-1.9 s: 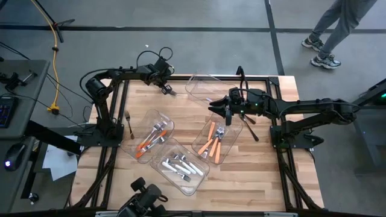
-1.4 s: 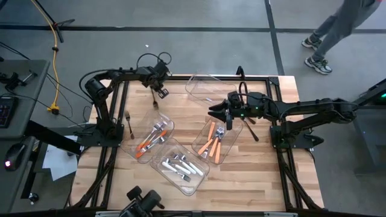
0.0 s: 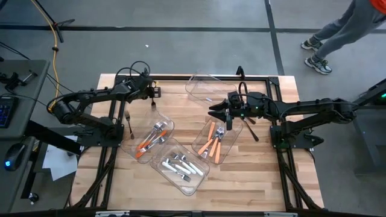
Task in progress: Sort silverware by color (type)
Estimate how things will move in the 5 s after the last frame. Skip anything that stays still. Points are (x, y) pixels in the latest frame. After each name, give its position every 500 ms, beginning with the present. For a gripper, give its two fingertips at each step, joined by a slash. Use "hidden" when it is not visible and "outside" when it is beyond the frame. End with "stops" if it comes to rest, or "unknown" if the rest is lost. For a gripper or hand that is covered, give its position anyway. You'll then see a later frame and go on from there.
black fork: (153, 99) (153, 99) (153, 99) (153, 99) (157, 90) (165, 84) (172, 99) (175, 104) (176, 105) (178, 106) (186, 107)
robot's left gripper: (149, 92)/(153, 92) (150, 95)/(155, 95) (149, 99)/(154, 99) (152, 98)/(152, 98) (155, 93)/(155, 93) (166, 83)/(166, 83) (172, 102)/(172, 102) (177, 107)/(177, 107) (177, 107)/(177, 107) (178, 109)/(178, 109) (185, 112)/(185, 112)
robot's right gripper: (208, 113)/(209, 109) (208, 113)/(209, 108) (208, 113)/(209, 108) (208, 113)/(209, 108) (208, 113)/(209, 109) (208, 109)/(209, 105) (208, 108)/(209, 104) (208, 109)/(208, 105) (208, 109)/(208, 104) (205, 105)/(205, 101) (200, 109)/(200, 105)

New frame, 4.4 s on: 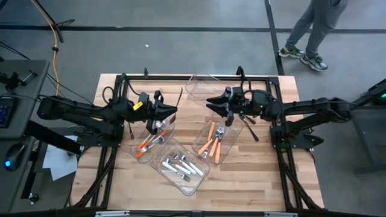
black fork: (177, 105) (184, 109) (194, 99) (193, 95) (198, 98) (197, 96) (197, 96) (204, 95) (222, 93) stops
robot's left gripper: (178, 109)/(178, 109) (184, 112)/(184, 112) (192, 102)/(192, 102) (191, 97)/(191, 97) (195, 101)/(195, 101) (195, 99)/(195, 99) (195, 99)/(196, 100) (176, 91)/(180, 97) (158, 96)/(160, 101) (159, 107)/(159, 107) (158, 106)/(158, 106)
robot's right gripper: (206, 105)/(207, 101) (200, 110)/(200, 106) (197, 105)/(198, 100) (199, 94)/(201, 91) (199, 92)/(201, 90) (200, 91)/(200, 91) (200, 91)/(200, 91) (206, 89)/(206, 89) (224, 87)/(224, 87) stops

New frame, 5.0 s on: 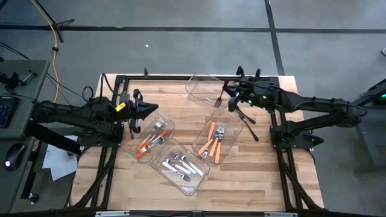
black fork: (222, 94) (217, 91) (215, 92) (215, 93) (214, 94) stops
robot's right gripper: (224, 87)/(224, 87) (210, 80)/(210, 80) (207, 85)/(207, 85) (207, 85)/(207, 85) (206, 87)/(207, 85) (206, 89)/(209, 85) (214, 92)/(216, 88) (219, 100)/(220, 95) (222, 97)/(224, 93) (255, 104)/(261, 102) (248, 116)/(253, 116)

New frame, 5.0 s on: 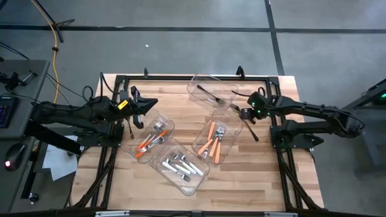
black fork: (243, 114) (243, 114) (245, 111) (247, 112) (249, 112) stops
robot's right gripper: (248, 116)/(253, 116) (249, 118)/(254, 117) (250, 114)/(255, 114) (256, 116)/(262, 116) (252, 108)/(257, 107) (248, 101)/(253, 100) (246, 107)/(251, 105) (248, 113)/(251, 110) (249, 112)/(253, 110) (252, 112)/(252, 111) (254, 113)/(254, 113)

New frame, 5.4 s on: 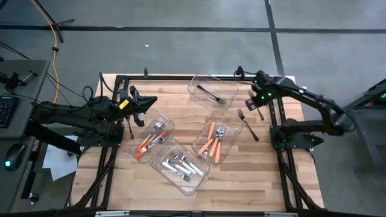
black fork: (256, 105) (244, 94) (219, 100) (215, 106) (215, 104) (215, 104) (215, 104) (215, 100) (214, 82) (216, 92) (215, 97)
robot's right gripper: (256, 105)/(256, 105) (244, 91)/(244, 91) (218, 100)/(218, 100) (214, 106)/(214, 106) (214, 105)/(214, 105) (214, 104)/(214, 104) (214, 104)/(214, 104) (214, 102)/(214, 102) (215, 82)/(215, 82) (214, 91)/(214, 91) (214, 95)/(214, 95)

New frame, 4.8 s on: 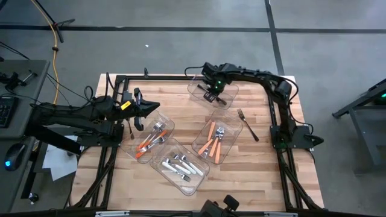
robot's right gripper: (214, 95)/(214, 95) (213, 96)/(213, 95) (212, 95)/(215, 91) (222, 88)/(226, 83) (238, 97)/(242, 93) (233, 97)/(232, 91) (228, 106)/(226, 99) (228, 106)/(226, 99) (228, 106)/(226, 99) (227, 103)/(227, 102) (227, 103)/(227, 103)

